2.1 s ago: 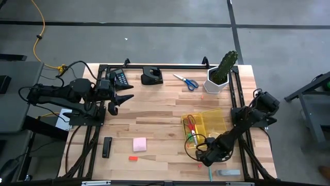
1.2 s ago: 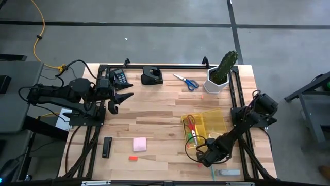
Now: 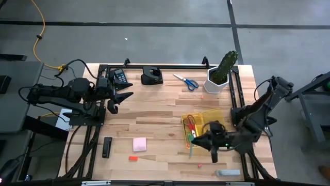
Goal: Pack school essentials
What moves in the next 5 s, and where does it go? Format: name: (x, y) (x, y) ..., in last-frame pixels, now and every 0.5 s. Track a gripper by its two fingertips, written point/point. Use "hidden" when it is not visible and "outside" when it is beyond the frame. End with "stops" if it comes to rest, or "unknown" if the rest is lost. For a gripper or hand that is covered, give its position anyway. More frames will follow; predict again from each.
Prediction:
teal pen: (191, 146) (190, 142) (188, 138) (181, 124) (177, 110) (185, 113) (195, 123) (200, 129) (202, 129) stops
robot's left gripper: (133, 85)/(133, 92) (133, 85)/(133, 92) (133, 85)/(133, 92) (133, 91)/(132, 99) (133, 90)/(132, 97) stops
robot's right gripper: (192, 140)/(192, 140) (194, 127)/(194, 127) (194, 138)/(194, 138) (182, 118)/(182, 118) (176, 104)/(176, 104) (193, 114)/(193, 114) (194, 119)/(194, 119) (199, 124)/(199, 124) (201, 124)/(201, 124) (199, 124)/(202, 122) (185, 101)/(186, 96)

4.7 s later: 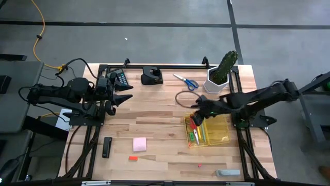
robot's left gripper: (133, 87)/(133, 95) (133, 89)/(132, 96) (133, 87)/(132, 95) (133, 87)/(133, 95) (133, 87)/(133, 95) (133, 87)/(133, 95) (133, 87)/(133, 95) (133, 87)/(132, 95) (133, 87)/(132, 95) (139, 93)/(138, 100) (137, 117)/(134, 126)
robot's right gripper: (191, 117)/(194, 114) (186, 96)/(187, 89) (186, 98)/(186, 91) (186, 96)/(186, 90) (186, 97)/(186, 90) (186, 96)/(186, 90) (186, 96)/(186, 90) (186, 97)/(186, 90) (186, 96)/(186, 90) (185, 101)/(186, 96) (185, 103)/(186, 97)

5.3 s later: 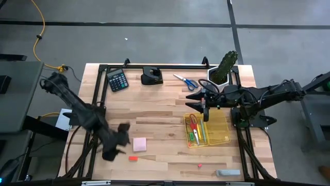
orange eraser: (133, 158) hidden hidden hidden (134, 151) (138, 125) (145, 96) (149, 90) (157, 87) (162, 85) (163, 84)
robot's left gripper: (130, 144)/(126, 153) (134, 155)/(131, 164) (134, 155)/(133, 164) (133, 155)/(133, 158) (131, 154)/(131, 156) (143, 124)/(143, 126) (144, 95)/(144, 97) (151, 89)/(150, 90) (157, 85)/(157, 86) (163, 83)/(163, 84) (164, 83)/(164, 84)
robot's right gripper: (185, 103)/(186, 98) (186, 105)/(187, 99) (186, 105)/(187, 99) (186, 105)/(187, 100) (186, 105)/(187, 100) (186, 105)/(187, 99) (185, 104)/(185, 97) (166, 104)/(167, 98) (161, 96)/(164, 90) (160, 90)/(164, 84) (161, 87)/(164, 81)

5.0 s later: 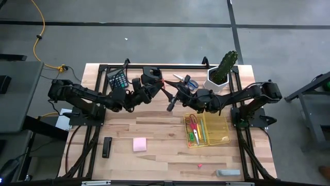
orange eraser: (163, 84) (164, 83) (173, 81) (190, 87) (194, 97) (194, 107) (196, 120) (195, 125) (196, 126) (199, 126) (200, 126)
robot's left gripper: (164, 83)/(164, 84) (164, 83)/(164, 84) (162, 83)/(163, 86) (140, 83)/(141, 89) (138, 95)/(139, 103) stops
robot's right gripper: (161, 87)/(164, 81) (163, 84)/(163, 83) (170, 82)/(170, 81) (193, 89)/(193, 89) (192, 101)/(192, 101) (193, 105)/(193, 105) (202, 122)/(202, 122) (202, 120)/(202, 120) (202, 126)/(203, 121) (200, 128)/(201, 120) (188, 112)/(189, 103)

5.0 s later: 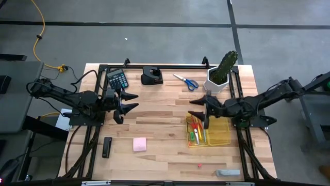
robot's left gripper: (138, 97)/(139, 104) (138, 96)/(138, 103) (135, 90)/(135, 98) (135, 90)/(136, 98) (135, 88)/(136, 95) stops
robot's right gripper: (188, 112)/(189, 103) (188, 109)/(189, 100) (188, 109)/(189, 100) (188, 110)/(189, 101) (187, 106)/(189, 98) (189, 133)/(188, 123) (202, 167)/(199, 158) (201, 171)/(198, 162) (201, 166)/(200, 163) (201, 163)/(201, 162) (192, 156)/(192, 156)

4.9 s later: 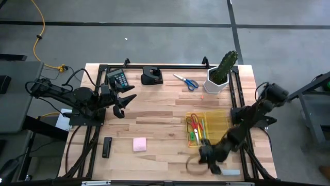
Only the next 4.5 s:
small pink eraser: hidden (174, 116) (170, 107) (170, 108) hidden hidden (195, 130) stops
robot's left gripper: (135, 87)/(136, 94) (136, 92)/(136, 100) (137, 95)/(136, 102) (138, 97)/(137, 104) (139, 102)/(138, 109) (139, 101)/(138, 108) (139, 101)/(138, 108) (139, 102)/(138, 108) (138, 97)/(137, 104) (138, 97)/(137, 104)
robot's right gripper: (199, 163)/(199, 162) (173, 117)/(173, 117) (169, 107)/(169, 107) (174, 117)/(174, 117) (192, 131)/(192, 131) (193, 129)/(193, 129) (193, 131)/(194, 128) (195, 125)/(196, 121) (186, 99)/(188, 93) (186, 99)/(188, 93)

